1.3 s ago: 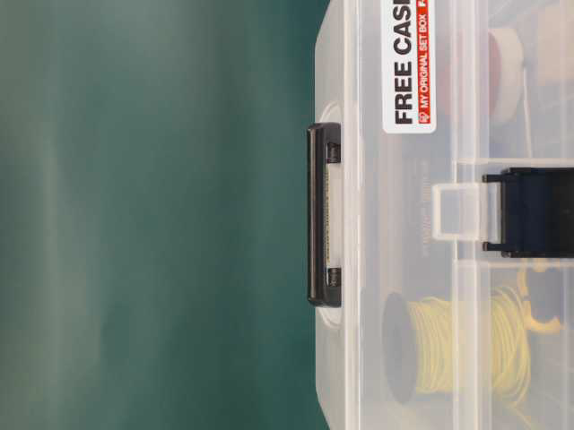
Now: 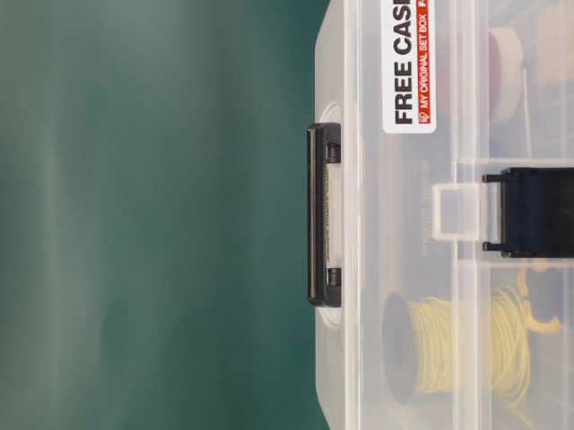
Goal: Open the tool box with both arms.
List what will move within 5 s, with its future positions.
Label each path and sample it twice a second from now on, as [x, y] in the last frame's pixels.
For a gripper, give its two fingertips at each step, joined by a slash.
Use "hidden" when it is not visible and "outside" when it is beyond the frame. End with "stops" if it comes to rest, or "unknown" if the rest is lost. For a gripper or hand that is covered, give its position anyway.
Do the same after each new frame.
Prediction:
clear plastic tool box lid: [393, 213] [393, 214] [393, 215] [388, 214] [347, 215] [317, 216] [304, 217] [292, 216] [281, 216] [281, 218] [287, 219]
left gripper: outside outside outside outside outside outside outside outside outside [226, 419]/[240, 417] [238, 404]/[252, 403]
right gripper: outside outside outside outside outside outside outside outside outside [226, 39]/[237, 36] [239, 53]/[249, 50]

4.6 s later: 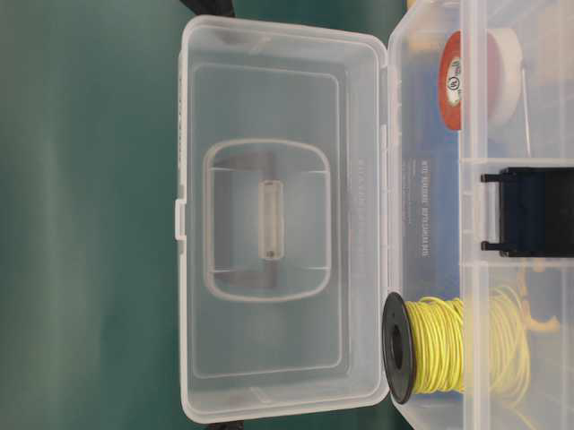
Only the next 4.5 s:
clear plastic tool box lid: [282, 219] [288, 219] [293, 220] [310, 220] [320, 220] stops
left gripper: [226, 419]/[240, 417] [241, 400]/[255, 400] [254, 396]/[266, 396] outside outside outside outside outside outside outside
right gripper: [226, 39]/[237, 36] [242, 57]/[253, 54] [248, 59]/[259, 56] outside outside [250, 22]/[258, 20] outside outside outside outside

